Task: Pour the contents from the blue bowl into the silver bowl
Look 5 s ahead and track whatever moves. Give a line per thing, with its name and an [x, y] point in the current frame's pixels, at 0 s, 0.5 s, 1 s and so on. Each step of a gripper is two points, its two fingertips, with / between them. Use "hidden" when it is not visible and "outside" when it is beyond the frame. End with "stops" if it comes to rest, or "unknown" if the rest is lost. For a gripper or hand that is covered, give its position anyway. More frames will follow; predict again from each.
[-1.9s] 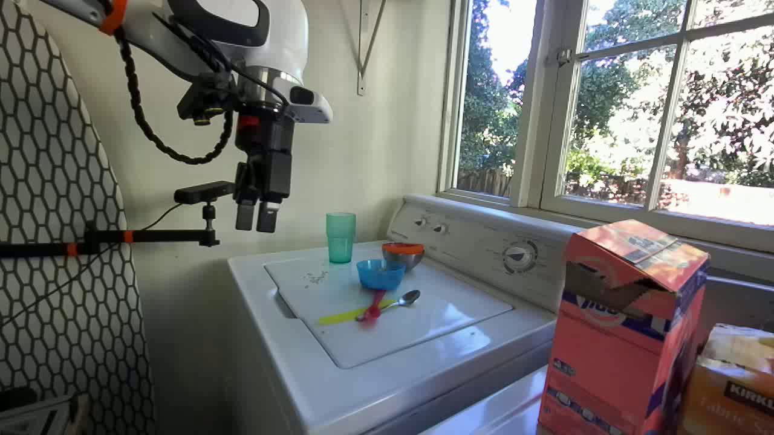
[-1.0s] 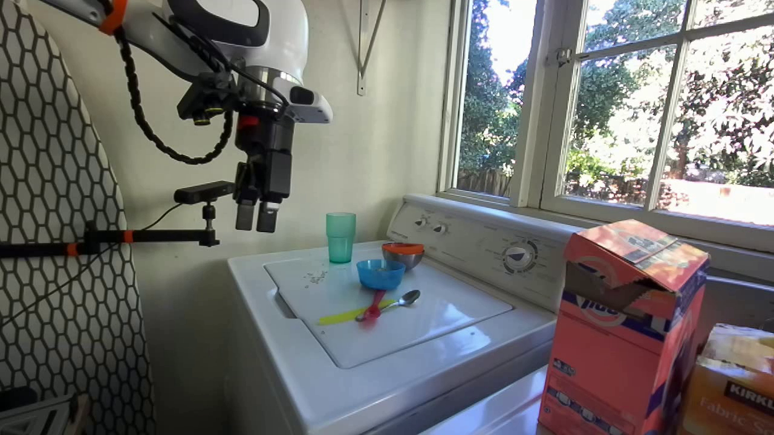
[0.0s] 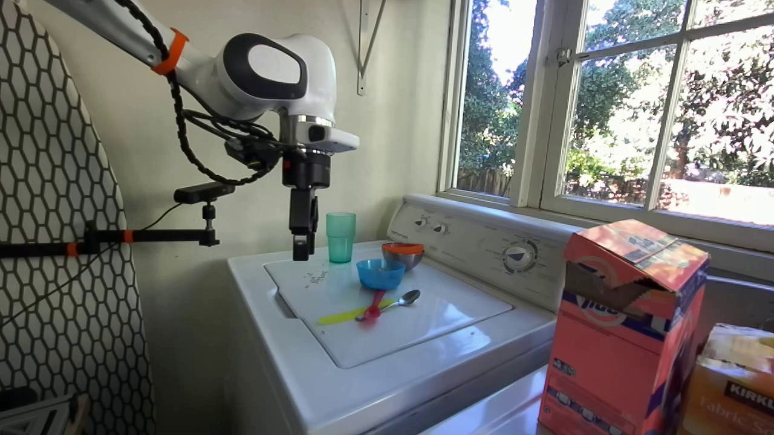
blue plastic bowl: [380, 274] [380, 274] [380, 274] [380, 274] [380, 274] [380, 274] [387, 273] [394, 271] [407, 268] [422, 264] [436, 267]
gripper: [301, 262]/[307, 257] [340, 259]/[344, 252] [349, 263]/[352, 256] [358, 282]/[363, 271] [367, 275]/[373, 263] [376, 284]/[383, 271] [383, 284]/[387, 278] [390, 278]/[390, 278] [406, 274]/[406, 274] [423, 266]/[424, 265] [440, 283]/[440, 282]

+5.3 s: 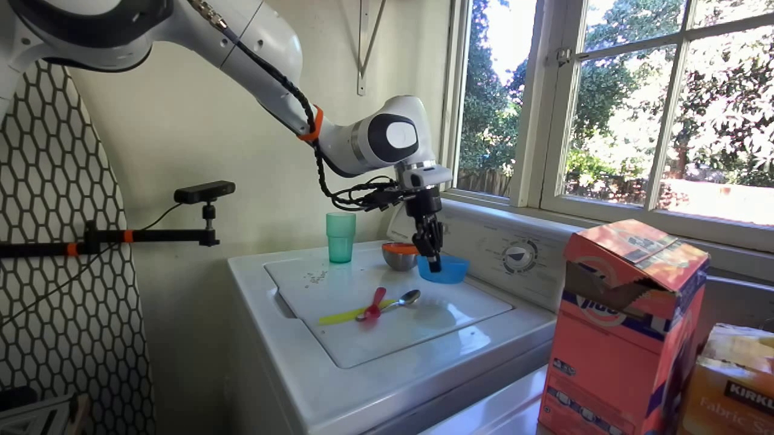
blue plastic bowl: [443, 268] [436, 257] [422, 233] [412, 218] [422, 226] [419, 226] [420, 223] [419, 218] [415, 217] stops
gripper: [437, 274]/[438, 274] [433, 267]/[434, 266] [422, 233]/[422, 233] [407, 213]/[407, 212] [422, 225]/[422, 225] [420, 224]/[420, 224] [419, 218]/[419, 218] [423, 210]/[423, 211] [415, 199]/[414, 200] stops

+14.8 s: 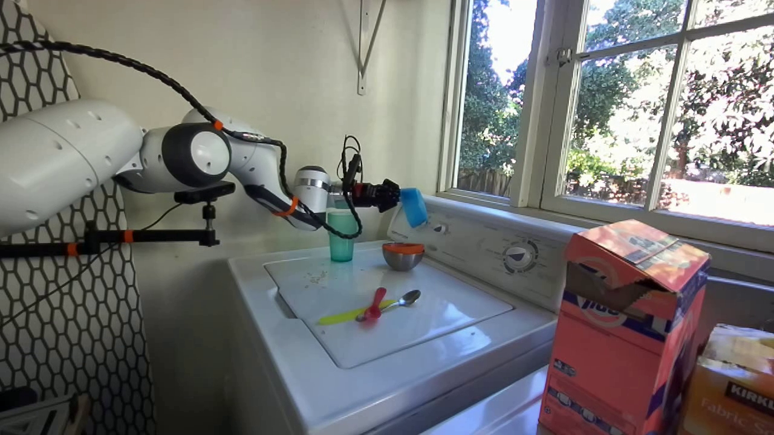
blue plastic bowl: [414, 207] [408, 202] [406, 203] [404, 205] [407, 198] [403, 184] [412, 187] [427, 213] [442, 233] [458, 232] [453, 240]
gripper: [412, 195]/[412, 195] [406, 191]/[406, 192] [403, 189]/[403, 190] [406, 189]/[406, 190] [412, 181]/[412, 182] [407, 156]/[407, 158] [415, 159]/[415, 161] [434, 184]/[434, 186] [450, 211]/[449, 212] [464, 217]/[464, 218] [454, 221]/[454, 222]

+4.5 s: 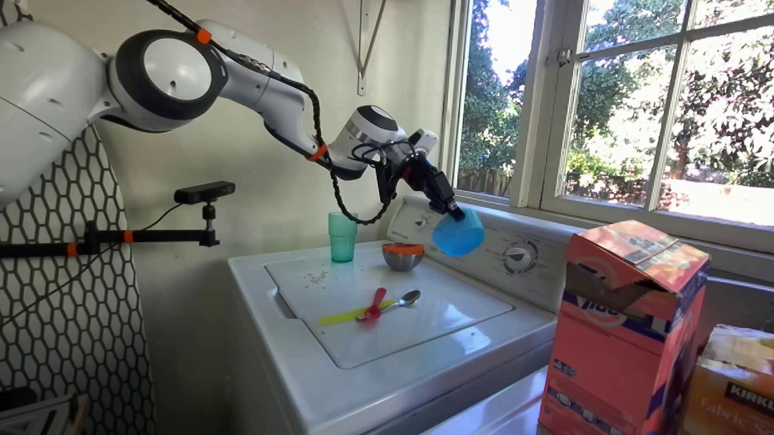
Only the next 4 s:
blue plastic bowl: [457, 232] [452, 240] [447, 249] [449, 256] [452, 264] [448, 275] [448, 286] stops
gripper: [463, 218]/[463, 219] [454, 221]/[454, 222] [453, 244]/[453, 244] [470, 262]/[470, 262] [456, 273]/[456, 272] [444, 279]/[444, 279] [445, 294]/[445, 293] [443, 301]/[446, 295] [449, 268]/[448, 257]

